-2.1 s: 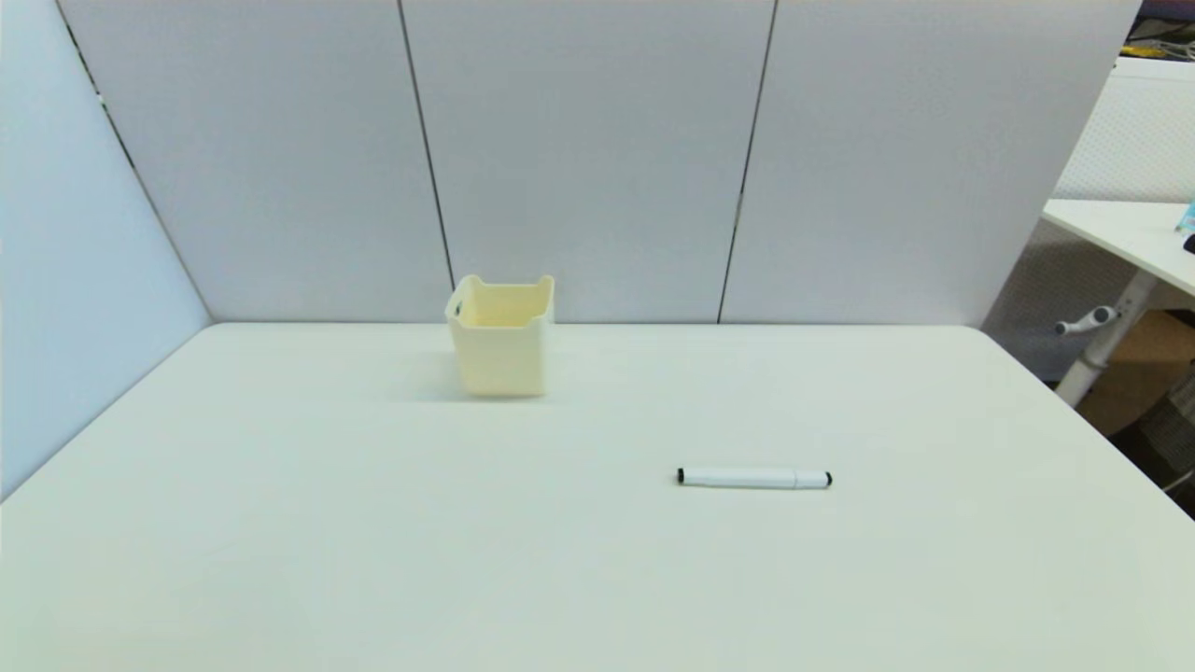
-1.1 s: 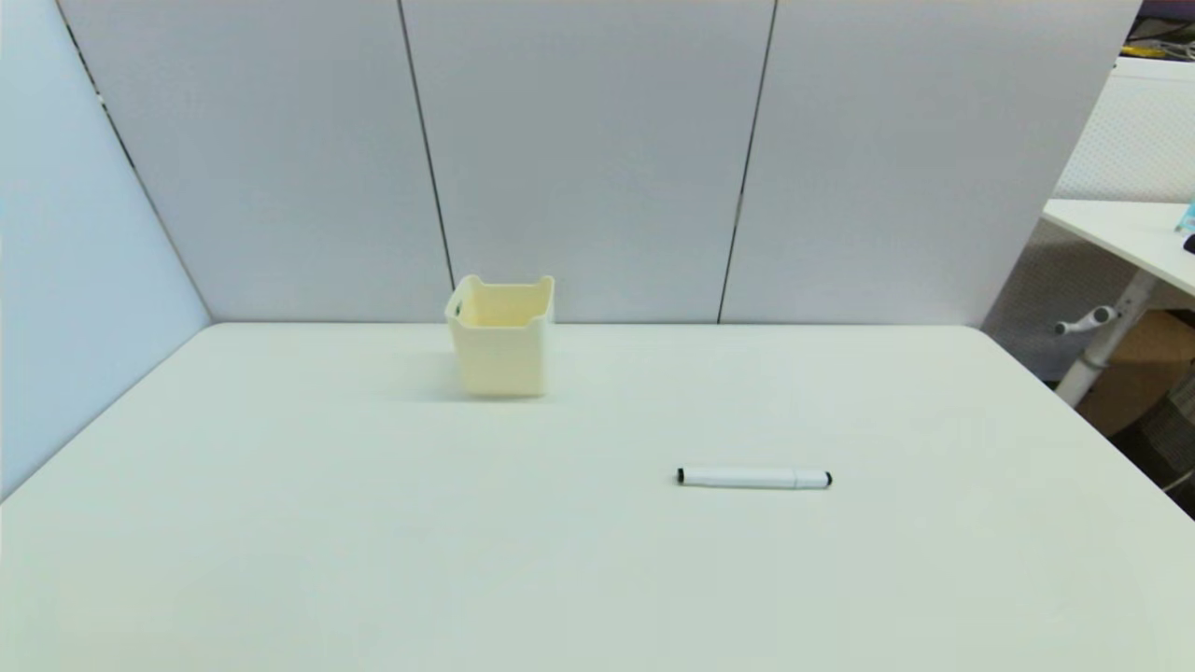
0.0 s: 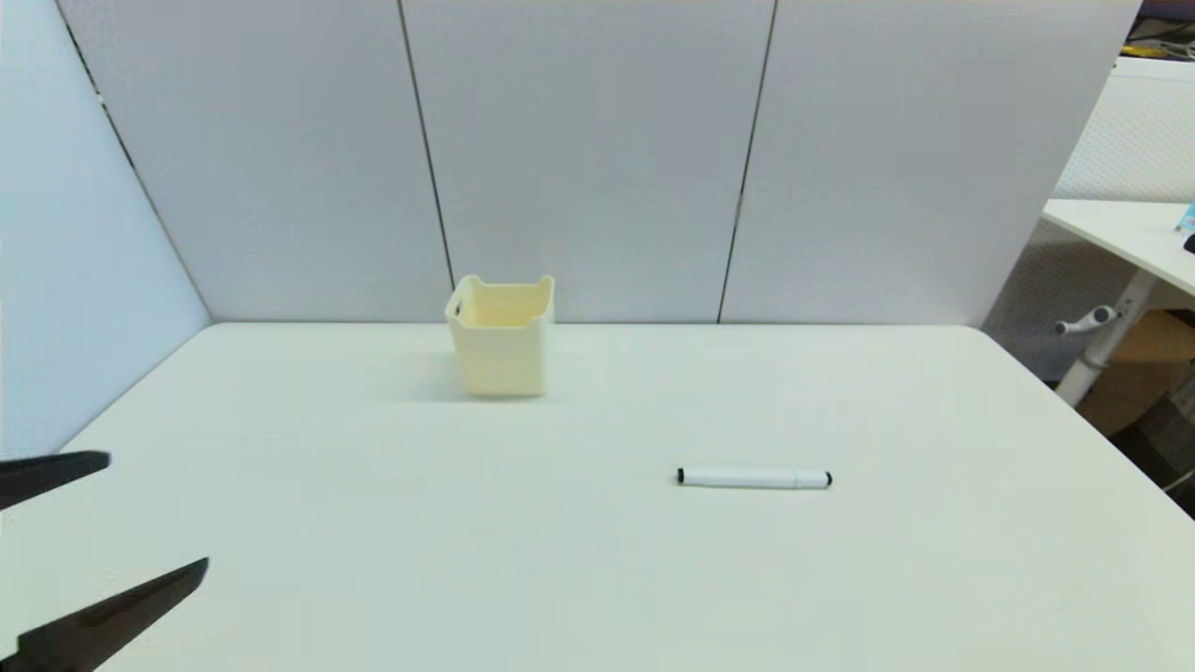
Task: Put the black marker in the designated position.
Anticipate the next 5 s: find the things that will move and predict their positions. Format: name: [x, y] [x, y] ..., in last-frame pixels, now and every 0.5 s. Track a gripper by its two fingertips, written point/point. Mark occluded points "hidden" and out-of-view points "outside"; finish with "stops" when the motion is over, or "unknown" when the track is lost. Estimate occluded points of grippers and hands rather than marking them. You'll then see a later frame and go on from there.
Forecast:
robot's left gripper: [106, 463]/[209, 559] [446, 392]/[492, 495] [642, 398]/[687, 493] [718, 417]/[761, 506] [712, 421]/[750, 498] [706, 433]/[741, 505] [705, 442]/[739, 513] [703, 440]/[737, 511] [696, 434]/[729, 505] [696, 436]/[729, 508] [699, 447]/[722, 496]

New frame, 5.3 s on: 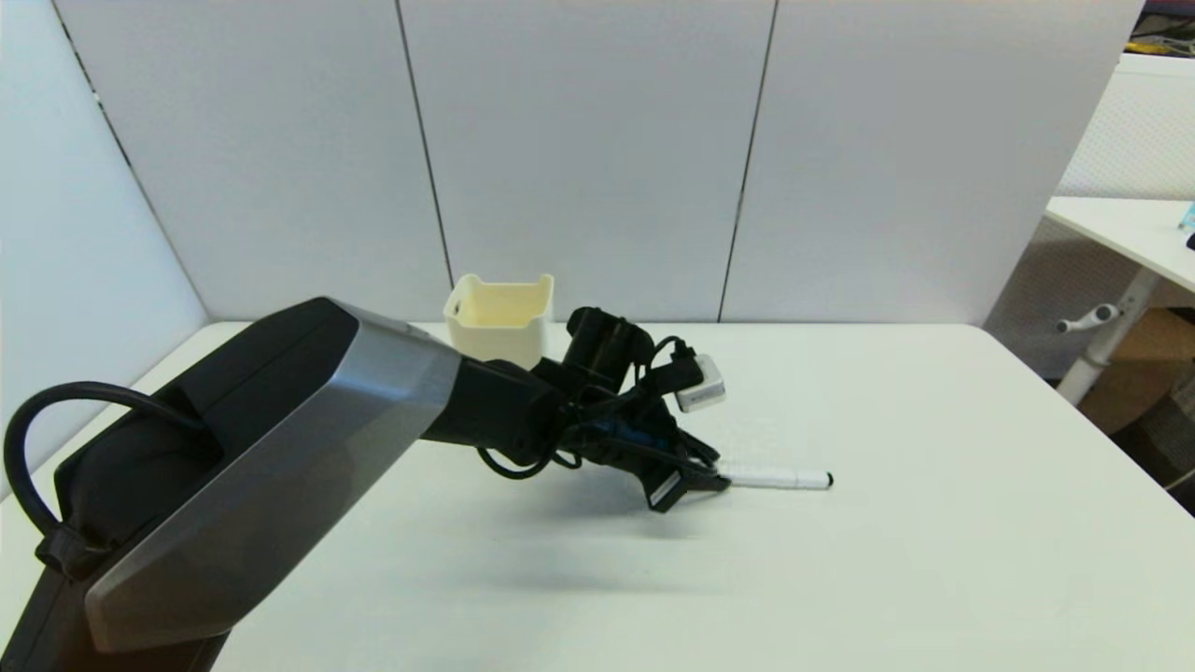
white marker with black ends: [756, 476] [741, 436] [592, 278] [403, 247] [386, 287] [392, 327] [412, 349] [418, 357] stops
robot's left gripper: [706, 459]/[716, 482] [708, 443]/[712, 451] [567, 295]/[572, 302] [379, 258]/[386, 262] [330, 298]/[338, 299] [375, 350]/[382, 350] [392, 369]/[399, 368] [398, 374]/[405, 374] [403, 376]/[409, 375] [408, 378]/[419, 377] [392, 373]/[433, 373]

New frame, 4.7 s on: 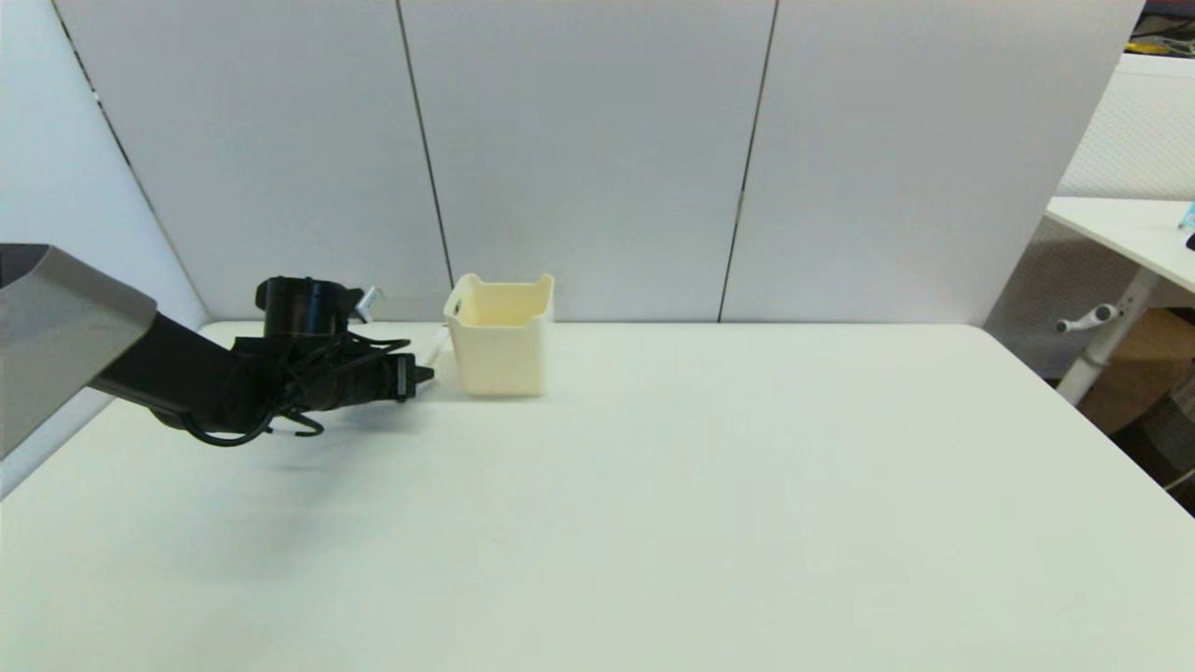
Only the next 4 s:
robot's left gripper: [402, 376]/[426, 376] [378, 364]/[427, 363] [292, 287]/[365, 288] [118, 260]/[236, 286] outside/[109, 521] outside/[128, 668] outside outside outside

